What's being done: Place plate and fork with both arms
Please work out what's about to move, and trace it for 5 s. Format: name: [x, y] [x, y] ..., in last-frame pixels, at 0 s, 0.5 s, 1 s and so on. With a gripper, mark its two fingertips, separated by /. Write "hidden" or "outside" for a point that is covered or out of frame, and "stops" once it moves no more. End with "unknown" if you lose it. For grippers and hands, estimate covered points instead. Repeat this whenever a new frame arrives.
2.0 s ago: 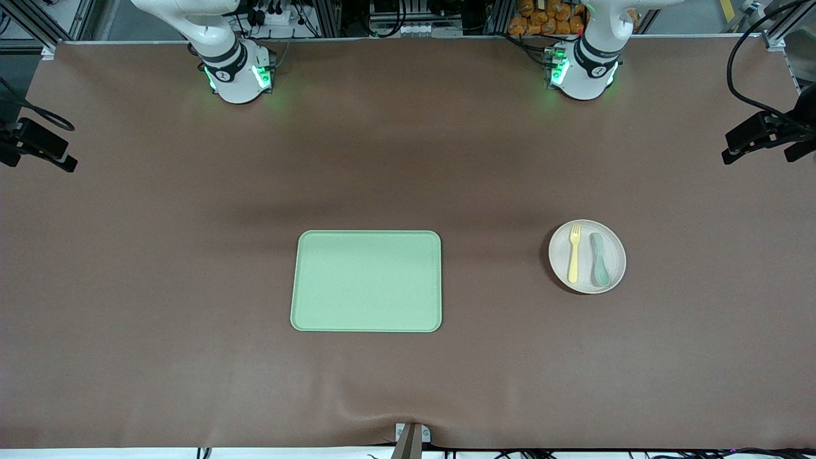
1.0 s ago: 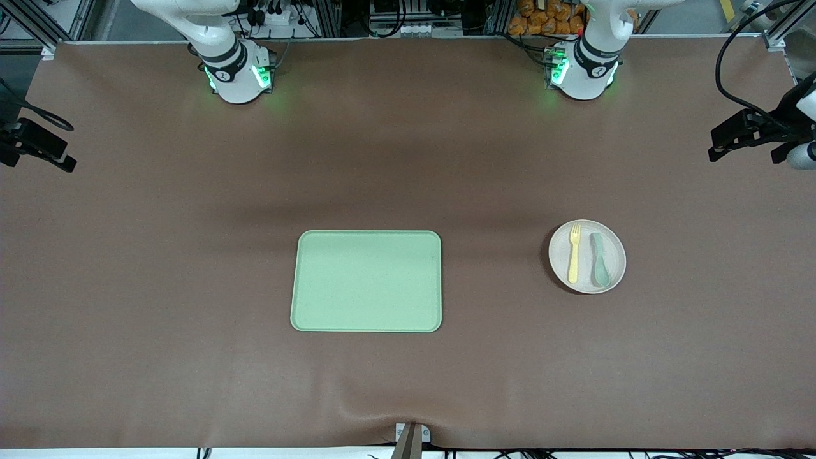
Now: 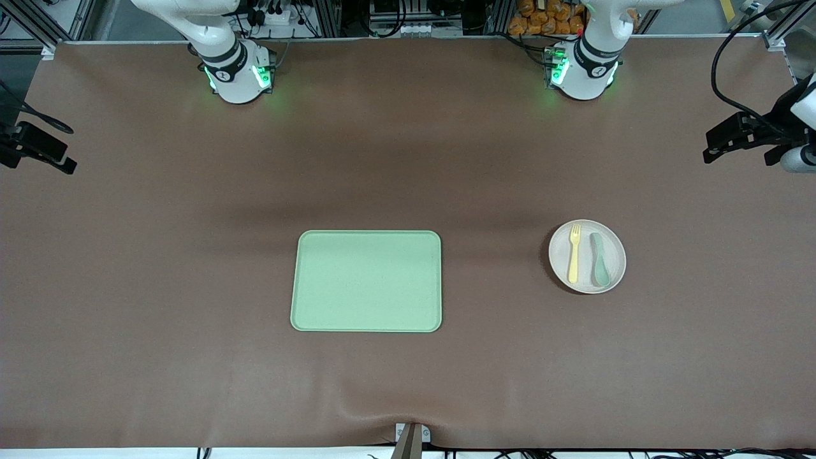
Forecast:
robot's left gripper: [707, 159]/[763, 161] [706, 166]/[762, 168] [694, 171]/[748, 174] [685, 175]/[737, 178] [671, 190]/[719, 193] [666, 194]/[713, 197] [668, 207]/[713, 211] [666, 220]/[707, 226] [643, 233]/[679, 242] [630, 242]/[662, 247] [620, 253]/[642, 254]

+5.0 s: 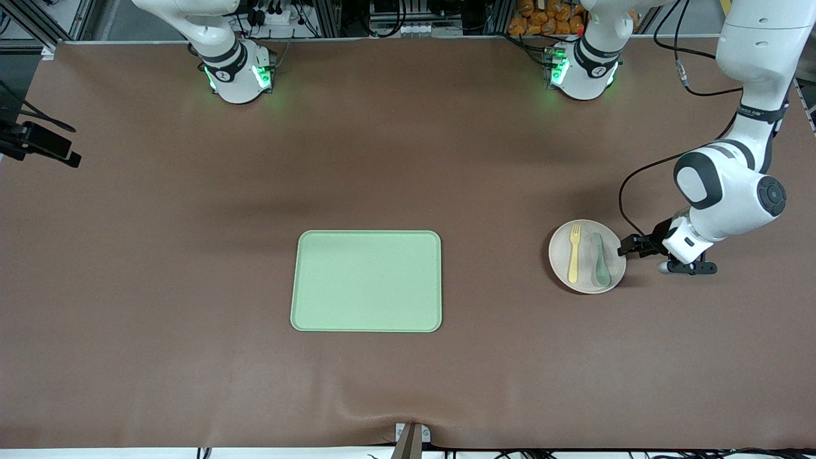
round beige plate: [588, 256] [588, 256] [588, 256] [580, 264] [554, 272] [503, 280] [426, 284] [400, 283] [389, 283] stops
yellow fork: [574, 254] [574, 254] [574, 254] [568, 261] [543, 269] [491, 277] [416, 280] [390, 280] [380, 280] stops
pale green spoon: [599, 260] [599, 260] [599, 260] [595, 266] [570, 275] [519, 282] [443, 286] [416, 284] [404, 284] stops
robot's left gripper: [620, 253]/[641, 254] [614, 255]/[630, 255] [615, 259]/[624, 259] [616, 263]/[618, 263] [597, 274]/[599, 275] [538, 287]/[540, 288] [463, 282]/[464, 282] [433, 280]/[434, 280] [422, 280]/[424, 280] [408, 286]/[434, 286] [459, 282]/[499, 281]
robot's right gripper: [23, 155]/[74, 161] [24, 155]/[74, 161] [24, 155]/[74, 161] [24, 154]/[75, 161] [25, 154]/[75, 161] [30, 156]/[79, 163] [49, 176]/[95, 183] [71, 185]/[115, 191] [87, 201]/[130, 206] [133, 220]/[175, 222] [206, 259]/[245, 258]

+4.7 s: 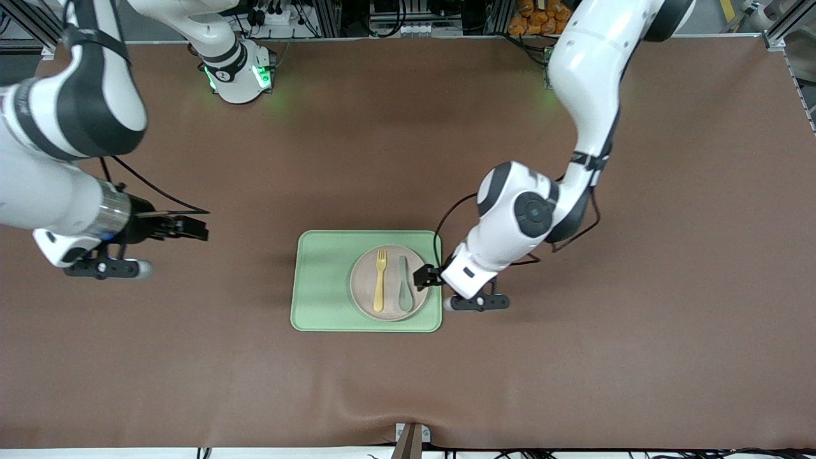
yellow fork: [380, 280] [380, 280] [380, 280] [380, 280] [380, 280] [380, 280] [380, 280] [380, 280] [379, 281] [373, 288] [355, 291]
robot's left gripper: [417, 287]/[452, 287] [509, 273]/[550, 270] [627, 248]/[673, 238] [668, 225]/[713, 213] [671, 208]/[717, 195] [676, 180]/[723, 169] [695, 175]/[746, 166] [704, 175]/[757, 167] [704, 175]/[758, 166] [701, 174]/[755, 166] [695, 172]/[751, 167]
robot's right gripper: [161, 234]/[201, 234] [240, 272]/[277, 271] [302, 275]/[333, 275] [332, 285]/[358, 285] [359, 281]/[379, 282] [362, 280]/[380, 281] [369, 277]/[383, 278] [372, 276]/[382, 277] [374, 277]/[382, 277] [376, 280]/[381, 281] [339, 295]/[345, 296]

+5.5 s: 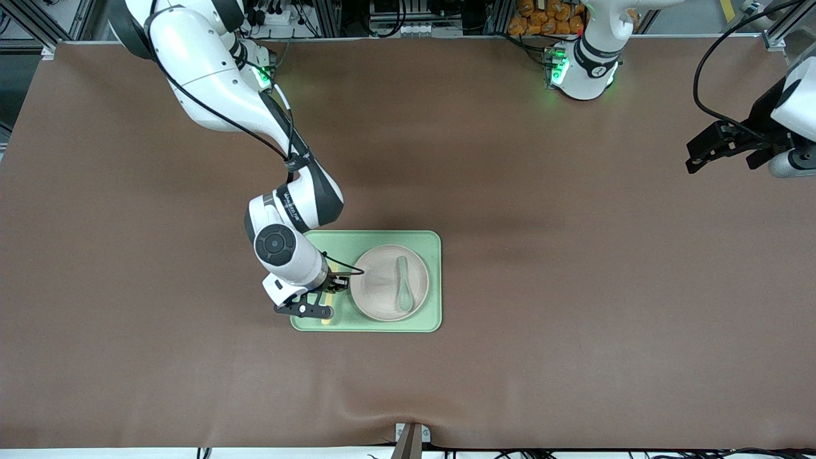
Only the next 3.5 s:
robot's right gripper: [326, 289]/[331, 290] [321, 282]/[327, 282] [297, 276]/[327, 279] [215, 264]/[253, 273] [119, 224]/[161, 232] [90, 181]/[134, 189] [74, 153]/[120, 161] [48, 175]/[100, 177]

